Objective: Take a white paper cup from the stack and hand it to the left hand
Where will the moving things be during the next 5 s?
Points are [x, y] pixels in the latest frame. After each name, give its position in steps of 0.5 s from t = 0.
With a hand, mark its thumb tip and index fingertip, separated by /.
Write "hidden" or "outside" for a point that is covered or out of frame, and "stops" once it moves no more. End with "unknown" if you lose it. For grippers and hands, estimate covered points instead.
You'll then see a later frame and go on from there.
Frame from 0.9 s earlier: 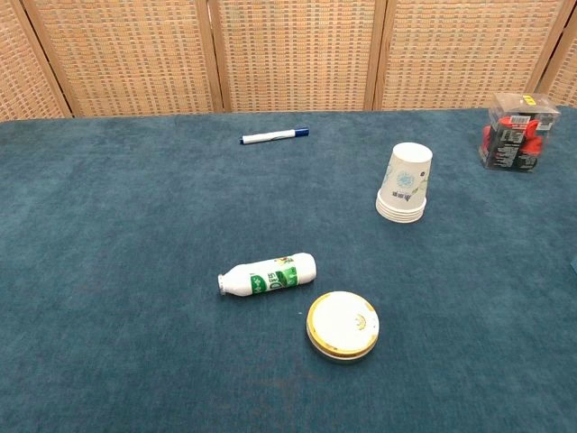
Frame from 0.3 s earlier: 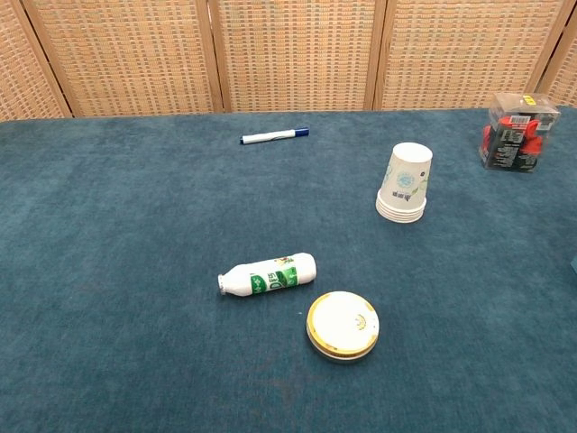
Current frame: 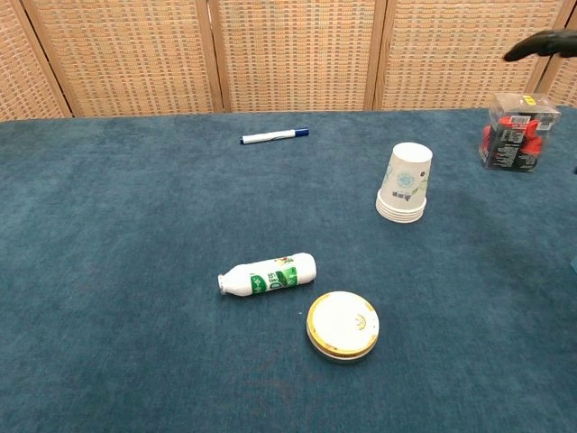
white paper cup: [405, 178] [405, 178] [405, 178] [403, 176] [376, 160] [293, 119] [256, 121] [235, 123] [236, 124] [237, 126] [242, 127]
stack of white paper cups: [403, 184] [403, 184] [403, 184] [401, 183] [373, 167] [287, 126] [249, 127] [226, 128] [227, 129] [228, 130] [234, 131]
left robot hand: outside outside outside outside outside outside outside [176, 142]/[183, 89] [181, 133]/[184, 102] [186, 135]/[195, 109] [192, 134]/[198, 112]
right robot hand: [574, 171]/[505, 59] [432, 177]/[380, 103] [421, 195]/[384, 140] [405, 186]/[386, 152] [375, 162]/[370, 135] [293, 109]/[302, 85] [255, 106]/[267, 93] [233, 106]/[248, 98] [234, 107]/[250, 99] [235, 108]/[251, 100] [241, 109]/[257, 101]

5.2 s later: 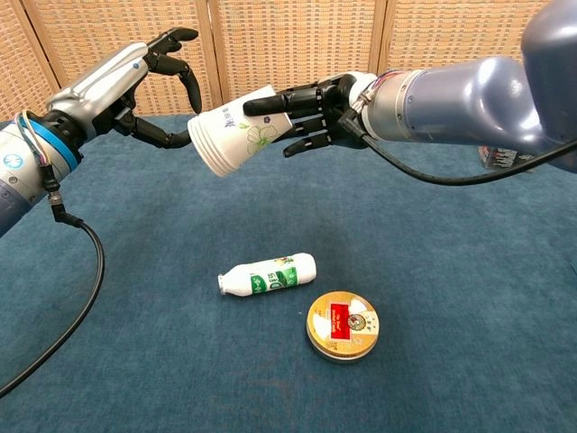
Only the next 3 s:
white paper cup: [245, 127] [248, 124] [258, 115] [331, 95] [384, 142] [407, 167] [397, 184]
stack of white paper cups: [237, 131] [239, 128] [227, 131] [139, 134] [92, 152] [108, 185] [160, 197]
left robot hand: [195, 132]/[198, 113] [196, 127]/[199, 114] [184, 126]/[188, 112] [100, 112]/[106, 101] [66, 121]/[76, 113] [79, 138]/[108, 118] outside
right robot hand: [244, 109]/[260, 101] [246, 106]/[261, 98] [259, 97]/[273, 90] [333, 82]/[345, 69] [385, 140]/[386, 105] [435, 159]/[415, 105] [534, 139]/[492, 35]

